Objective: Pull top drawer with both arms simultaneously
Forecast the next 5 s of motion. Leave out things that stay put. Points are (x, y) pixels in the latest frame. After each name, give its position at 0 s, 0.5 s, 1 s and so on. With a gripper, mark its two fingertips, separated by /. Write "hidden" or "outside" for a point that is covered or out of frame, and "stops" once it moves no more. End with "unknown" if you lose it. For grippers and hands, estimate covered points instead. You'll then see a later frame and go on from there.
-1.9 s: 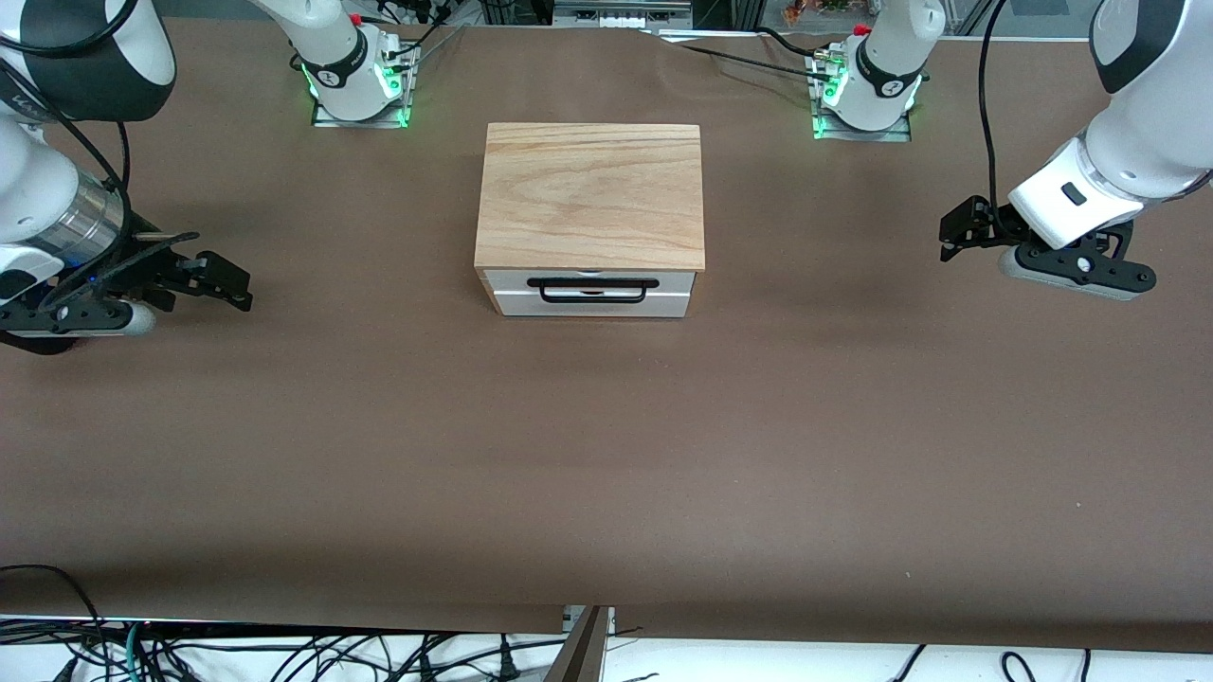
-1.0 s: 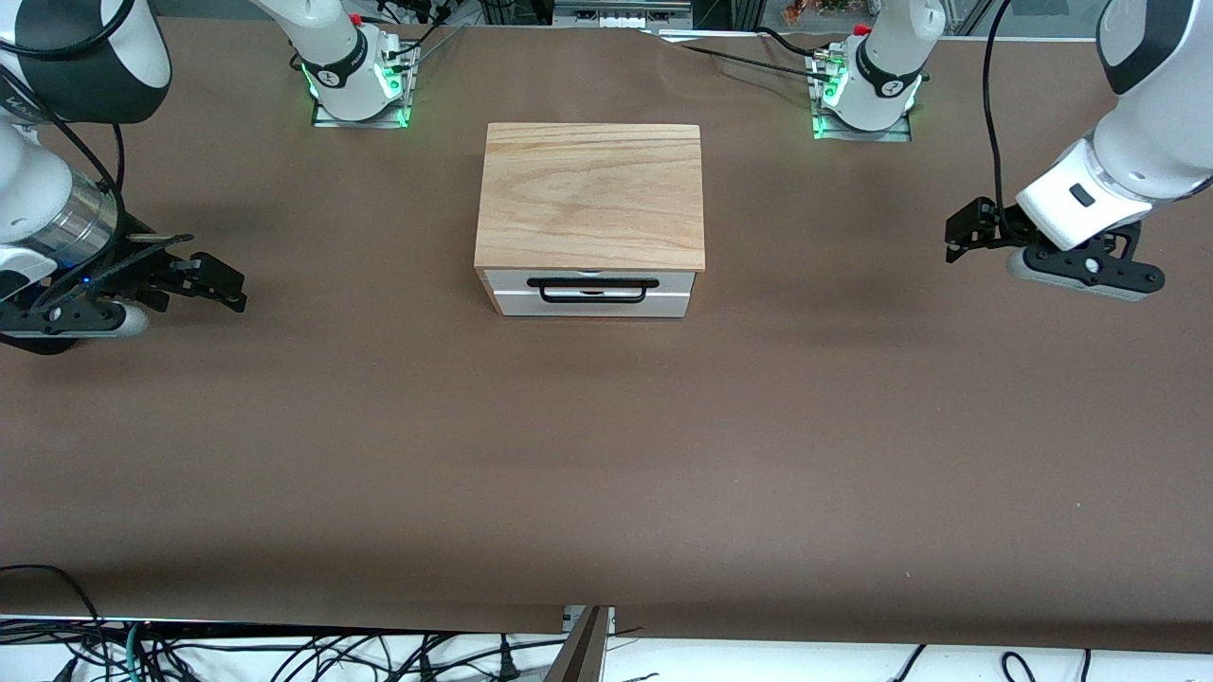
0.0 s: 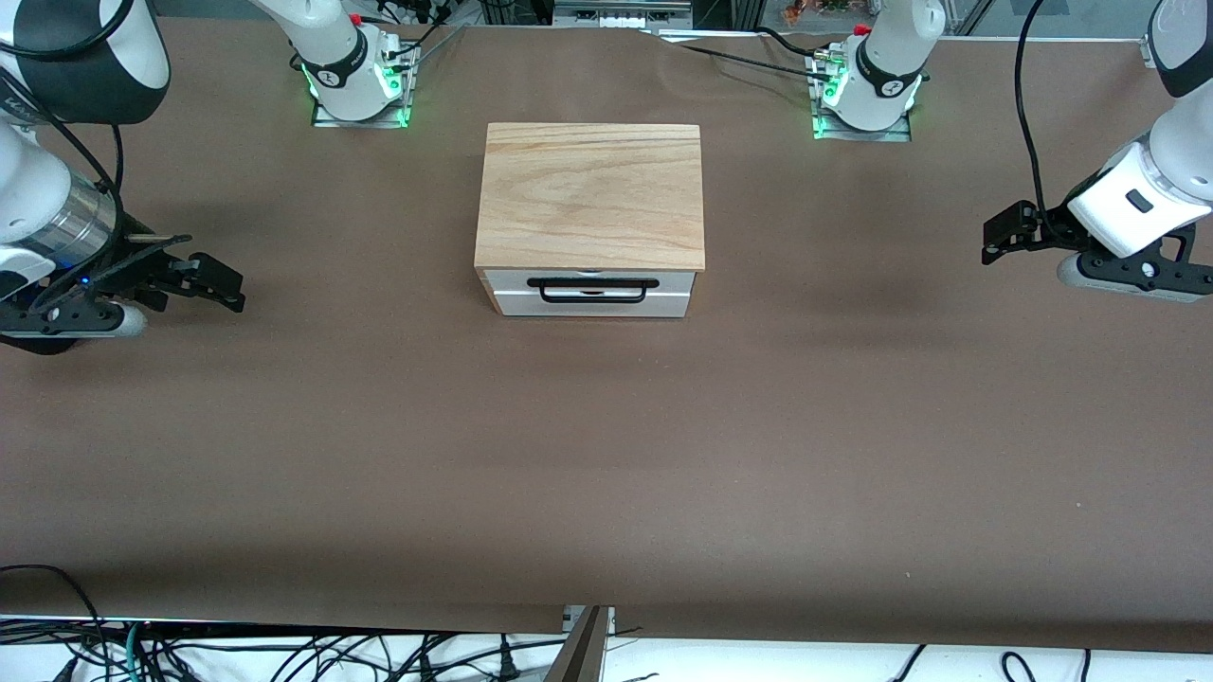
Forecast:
robot's left gripper: (986, 257)/(1059, 268) (984, 256)/(1057, 267) (915, 252)/(978, 269) (762, 275)/(801, 291) (682, 287)/(704, 306) (634, 291)/(641, 313) (630, 284)/(630, 304) (621, 282)/(622, 294) (626, 287)/(626, 298) stops
robot's right gripper: (167, 306)/(238, 306) (171, 307)/(241, 307) (251, 331)/(313, 329) (381, 362)/(416, 357) (488, 380)/(500, 368) (543, 354)/(546, 335) (546, 306)/(540, 285) (556, 312)/(547, 293) (567, 307)/(562, 294) stops

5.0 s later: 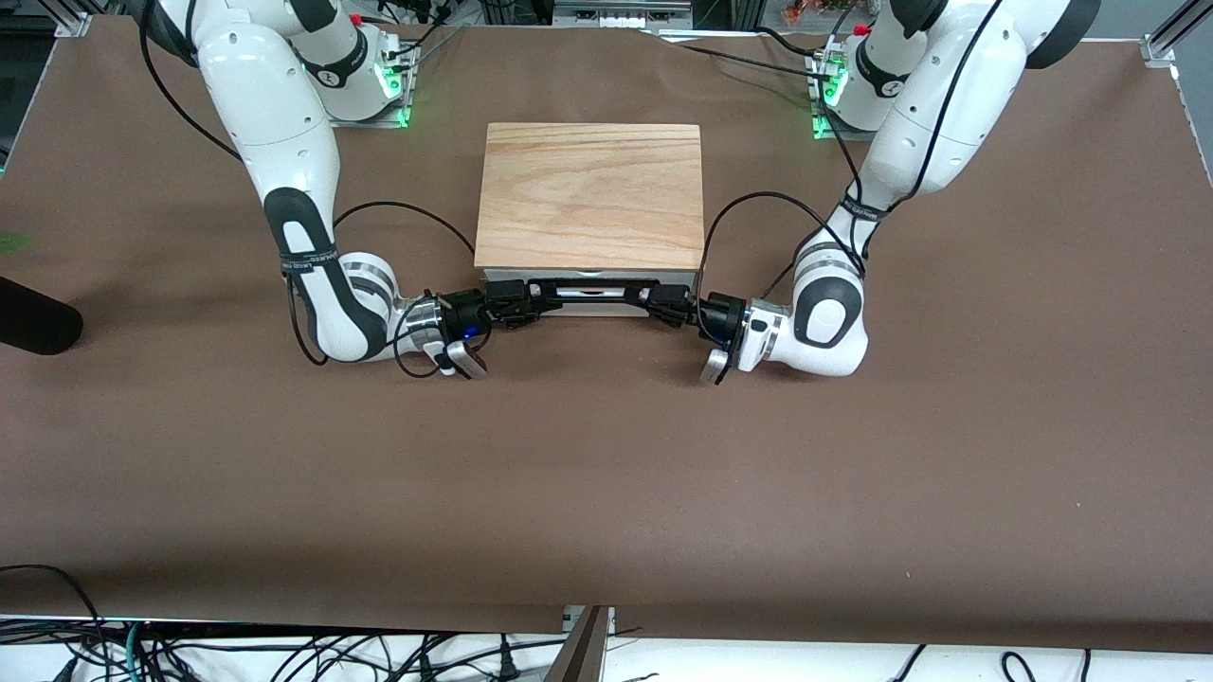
wooden drawer with white front and black handle: (589, 218) (589, 220) (589, 225) (588, 253) (588, 276) stops
robot's left gripper: (624, 292)/(624, 295) (624, 292)/(624, 296) (623, 304)/(623, 308) (621, 344)/(621, 347) (621, 361)/(622, 363) (625, 359)/(625, 365) (652, 360)/(659, 372) (692, 364)/(714, 390) (793, 343)/(840, 376) (921, 309)/(993, 334) (957, 272)/(1031, 285)
robot's right gripper: (564, 298)/(559, 286) (562, 290)/(560, 286) (560, 304)/(558, 299) (557, 343)/(555, 339) (557, 360)/(555, 357) (522, 407)/(519, 400) (512, 415)/(505, 402) (483, 432)/(488, 433) (403, 427)/(436, 421) (261, 409)/(322, 395) (145, 351)/(217, 341)

